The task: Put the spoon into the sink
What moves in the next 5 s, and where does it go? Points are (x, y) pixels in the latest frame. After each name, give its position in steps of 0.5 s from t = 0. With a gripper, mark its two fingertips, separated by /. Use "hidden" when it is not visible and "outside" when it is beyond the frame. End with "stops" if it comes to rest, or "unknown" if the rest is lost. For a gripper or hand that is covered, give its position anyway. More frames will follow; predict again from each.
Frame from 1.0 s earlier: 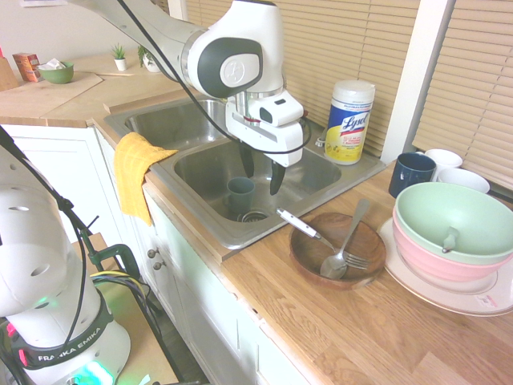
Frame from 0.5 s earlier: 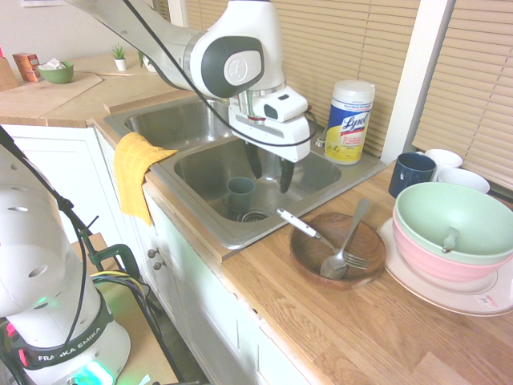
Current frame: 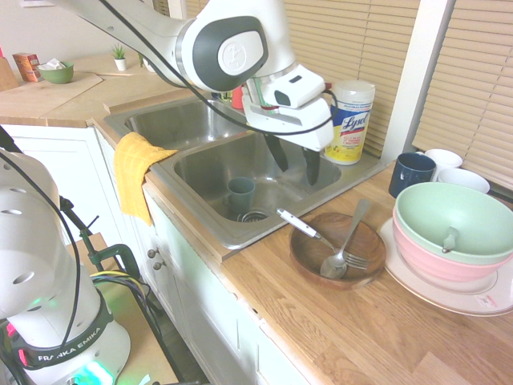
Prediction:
metal spoon: (345, 241) (345, 241) (345, 241) (345, 241) (345, 242) (345, 243) (343, 244) (346, 214) (317, 180) (271, 168) (264, 188)
robot gripper: (285, 171)/(313, 185) (306, 193)/(337, 214) (322, 209)/(351, 230) (338, 224)/(363, 245) (341, 238)/(356, 252) (342, 249)/(348, 256) (343, 245)/(347, 251) (346, 217)/(350, 223) (317, 186)/(322, 190) (272, 177)/(276, 180) (265, 197)/(269, 199)

